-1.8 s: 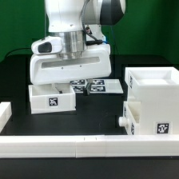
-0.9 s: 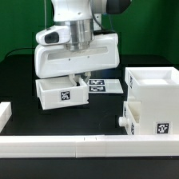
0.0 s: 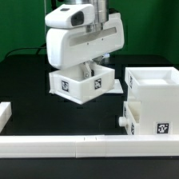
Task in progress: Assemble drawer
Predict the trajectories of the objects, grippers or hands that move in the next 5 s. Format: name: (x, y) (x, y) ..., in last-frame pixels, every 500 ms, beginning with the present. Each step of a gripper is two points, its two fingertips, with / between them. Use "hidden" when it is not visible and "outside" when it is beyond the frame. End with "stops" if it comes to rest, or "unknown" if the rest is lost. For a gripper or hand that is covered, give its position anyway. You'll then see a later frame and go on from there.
white drawer with knob: (82, 83) (89, 85) (103, 90) (104, 95) (105, 101) (109, 104) (111, 102) (113, 103) (115, 104) stops
gripper: (91, 77)/(92, 77) (91, 78)/(91, 78) (87, 85)/(87, 85) (87, 93)/(87, 92) (89, 95)/(88, 94) (91, 98)/(91, 97) (93, 97)/(92, 96) (96, 96)/(95, 96) (98, 98)/(98, 97) stops

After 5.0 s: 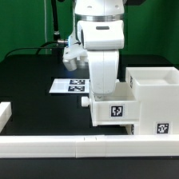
white drawer with knob: (115, 104) (119, 104) (123, 104) (124, 104) (124, 104) (124, 104) (124, 104) (128, 104) (143, 104) (153, 103) (153, 103)
gripper: (98, 98)/(98, 97) (99, 99)/(99, 98) (105, 98)/(105, 98) (107, 97)/(107, 96) (109, 80)/(104, 69) (83, 82)/(79, 69) (80, 98)/(76, 83) (97, 108)/(92, 91) (121, 107)/(115, 90) (123, 105)/(118, 88) (91, 96)/(89, 79)

